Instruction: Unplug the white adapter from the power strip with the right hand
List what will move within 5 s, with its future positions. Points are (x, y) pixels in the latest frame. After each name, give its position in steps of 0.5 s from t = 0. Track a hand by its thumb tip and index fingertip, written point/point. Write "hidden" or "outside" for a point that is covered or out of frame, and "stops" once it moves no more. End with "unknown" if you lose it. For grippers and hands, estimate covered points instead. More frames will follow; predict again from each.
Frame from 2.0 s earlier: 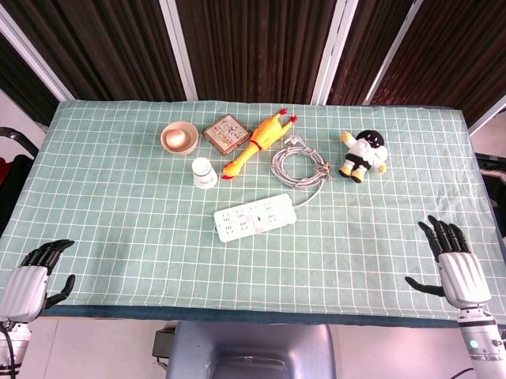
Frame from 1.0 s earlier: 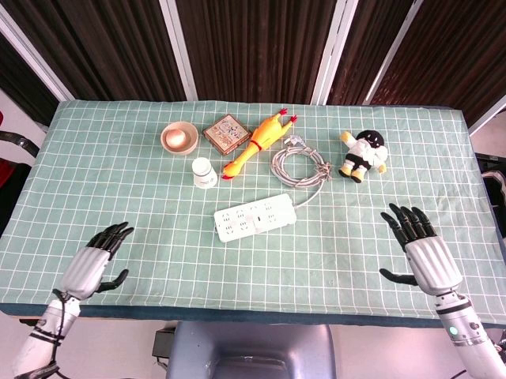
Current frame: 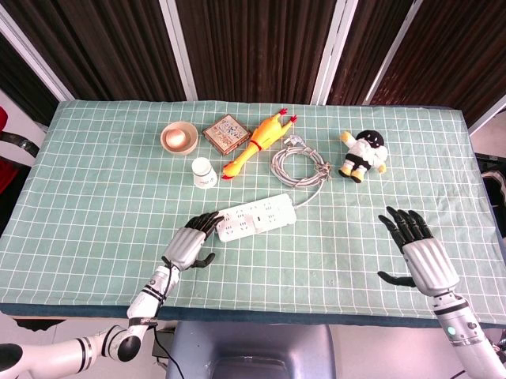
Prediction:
left hand: (213, 253)/(224, 217) (225, 248)/(234, 211) (244, 248)/(251, 211) (240, 240)/(247, 204) (240, 241)/(244, 204) (239, 242)/(244, 209) (237, 241)/(243, 209) (235, 242)/(240, 210) (236, 244)/(240, 212) (234, 245)/(237, 213) (233, 245)/(235, 213)
right hand: (378, 273)/(379, 216) (380, 273)/(380, 216) (384, 273)/(387, 216) (383, 276)/(384, 220) (379, 279)/(379, 223) (357, 271)/(352, 216) (304, 257)/(285, 210) (280, 246)/(261, 208) (258, 247)/(238, 210) (248, 243)/(228, 209) (245, 241)/(228, 209)

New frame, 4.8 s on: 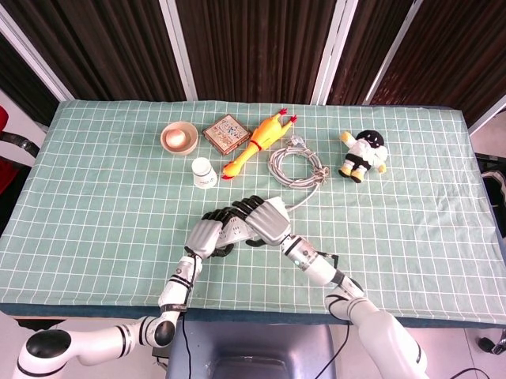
white power strip: (248, 223) (248, 223) (247, 222) (246, 221) (246, 221) (246, 221) (247, 220) (249, 223) (255, 233) stops
white adapter: (252, 222) (252, 221) (251, 221) (250, 220) (250, 220) (250, 219) (253, 217) (266, 217) (290, 223) (303, 228) (324, 235)
left hand: (233, 245)/(236, 213) (233, 244)/(235, 213) (232, 243)/(235, 211) (232, 242)/(234, 211) (231, 242)/(234, 211) (229, 242)/(233, 210) (228, 242)/(231, 210) (229, 248)/(233, 213) (234, 261)/(240, 223) (234, 263)/(240, 223) (192, 243)/(198, 204)
right hand: (246, 242)/(228, 209) (244, 240)/(228, 209) (243, 238)/(230, 208) (244, 236)/(233, 208) (246, 235)/(237, 210) (246, 234)/(239, 209) (247, 229)/(243, 207) (257, 226)/(257, 206) (280, 231)/(281, 210) (292, 236)/(293, 215) (313, 241)/(308, 219)

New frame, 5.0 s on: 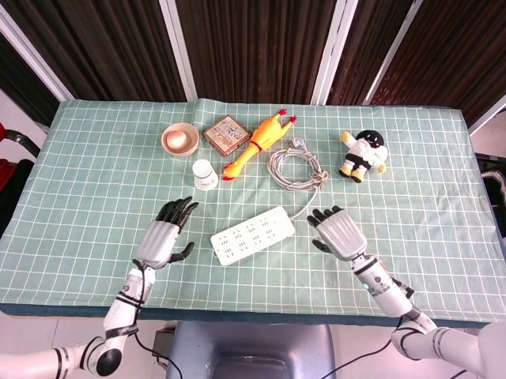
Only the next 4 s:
white adapter: (324, 235) hidden hidden hidden (339, 241) stops
left hand: (192, 243)/(198, 204) (153, 253)/(156, 218) (150, 256)/(154, 220) (149, 257)/(154, 221) (149, 255)/(153, 220) (128, 253)/(132, 216) (108, 252)/(112, 214) (99, 256)/(103, 217) (102, 258)/(107, 220)
right hand: (313, 241)/(308, 219) (319, 240)/(308, 232) (358, 235)/(325, 242) (364, 233)/(329, 237) (346, 266)/(320, 223) (381, 264)/(375, 212) (403, 261)/(409, 205) (405, 260)/(413, 204) (406, 261)/(416, 205)

